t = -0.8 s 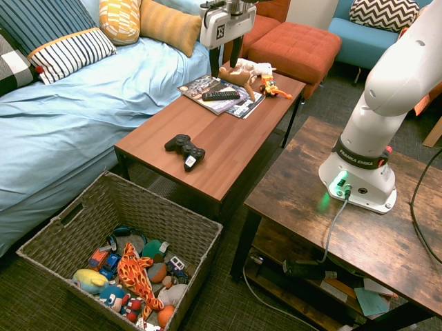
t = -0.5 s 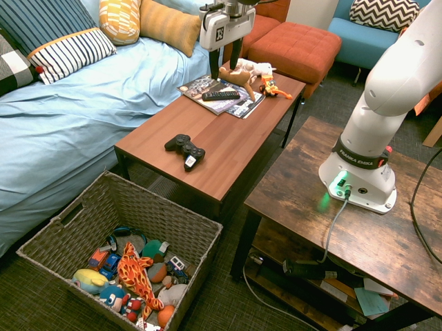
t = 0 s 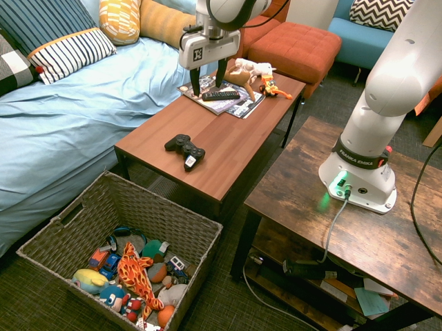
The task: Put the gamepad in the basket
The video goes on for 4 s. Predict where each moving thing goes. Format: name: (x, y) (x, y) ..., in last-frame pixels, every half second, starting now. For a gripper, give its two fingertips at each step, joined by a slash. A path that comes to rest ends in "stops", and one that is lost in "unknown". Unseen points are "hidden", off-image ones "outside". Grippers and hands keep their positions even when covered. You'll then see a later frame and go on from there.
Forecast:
black gamepad: (185, 150) (185, 150) (185, 150) (185, 150) (185, 150) (184, 150) (168, 167) (151, 186) (133, 205)
robot gripper: (197, 95)/(218, 87) (182, 122)/(203, 111) (178, 143)/(198, 131) (177, 150)/(196, 139) (178, 151)/(194, 141) (178, 153)/(192, 144) (161, 171)/(175, 161) (143, 190)/(156, 179) (125, 210)/(138, 197)

